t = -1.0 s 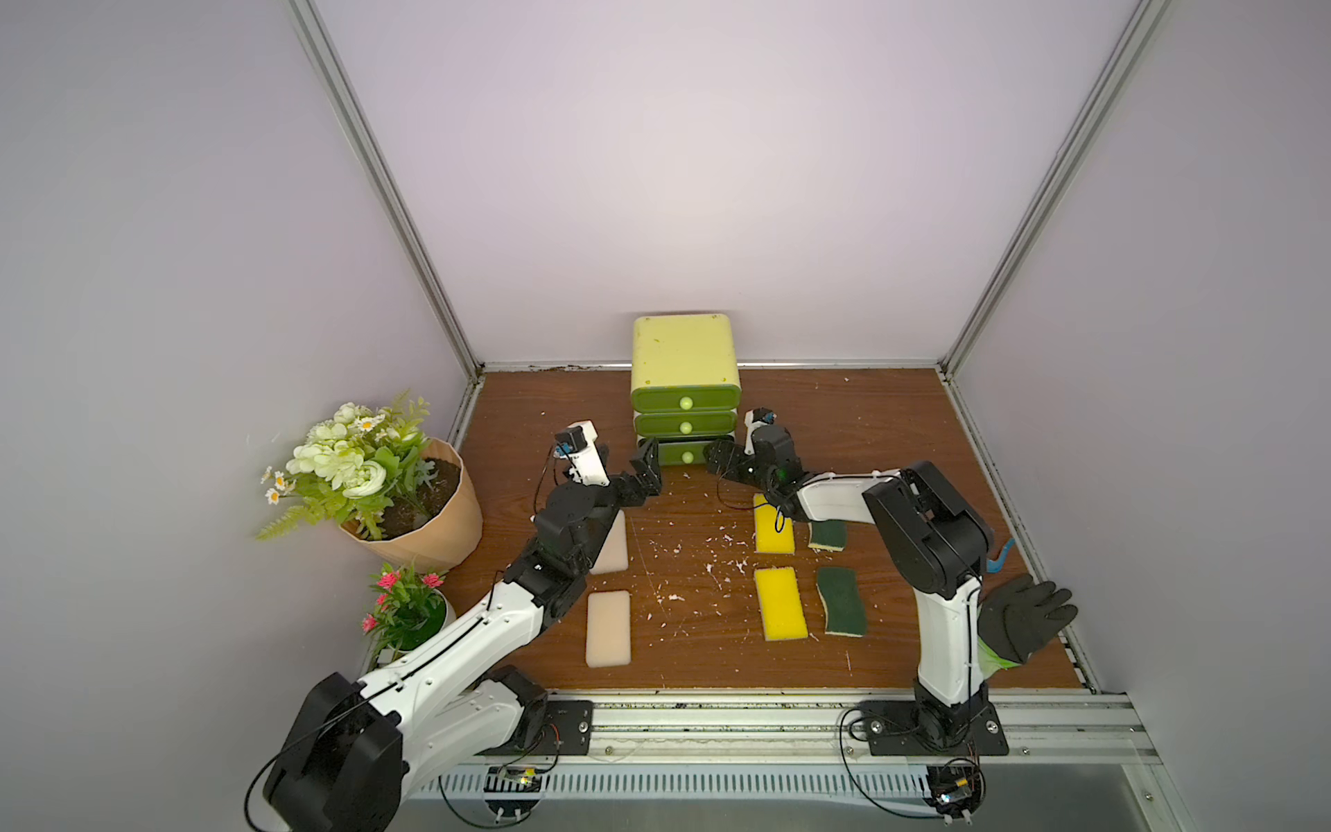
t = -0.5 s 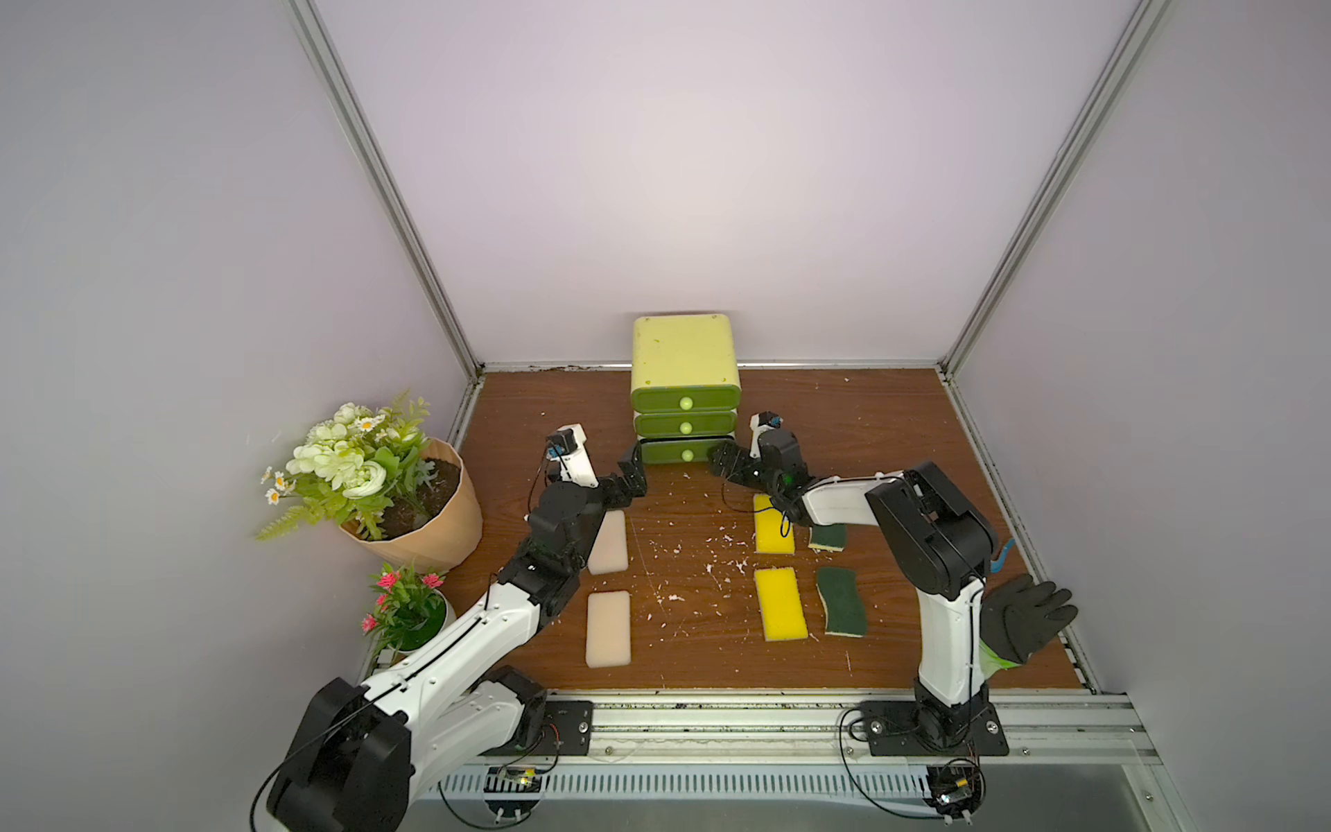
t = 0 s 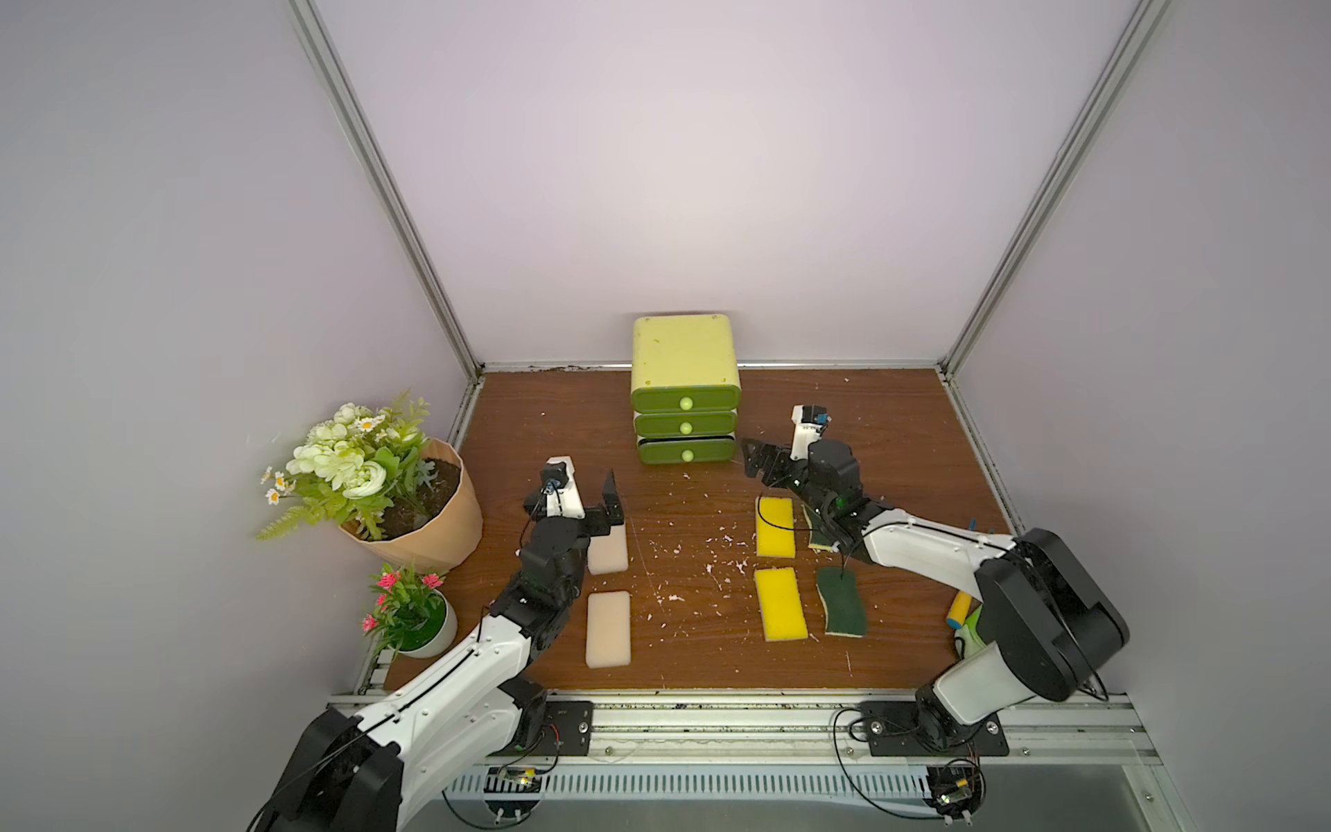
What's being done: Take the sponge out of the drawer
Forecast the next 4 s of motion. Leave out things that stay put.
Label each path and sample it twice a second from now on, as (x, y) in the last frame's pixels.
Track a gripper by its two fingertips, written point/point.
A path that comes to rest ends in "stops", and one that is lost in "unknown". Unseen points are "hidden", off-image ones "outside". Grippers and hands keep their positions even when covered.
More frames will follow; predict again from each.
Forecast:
robot's left gripper: (556, 475)/(609, 470) (534, 493)/(589, 487) (517, 505)/(571, 496) (518, 499)/(572, 490) (515, 492)/(568, 483) (506, 493)/(559, 482) (504, 494)/(558, 481) (511, 502)/(564, 496) (519, 486)/(571, 482)
robot's right gripper: (745, 440)/(784, 444) (810, 466)/(862, 464) (867, 512)/(923, 515) (859, 495)/(912, 495) (859, 493)/(910, 490) stops

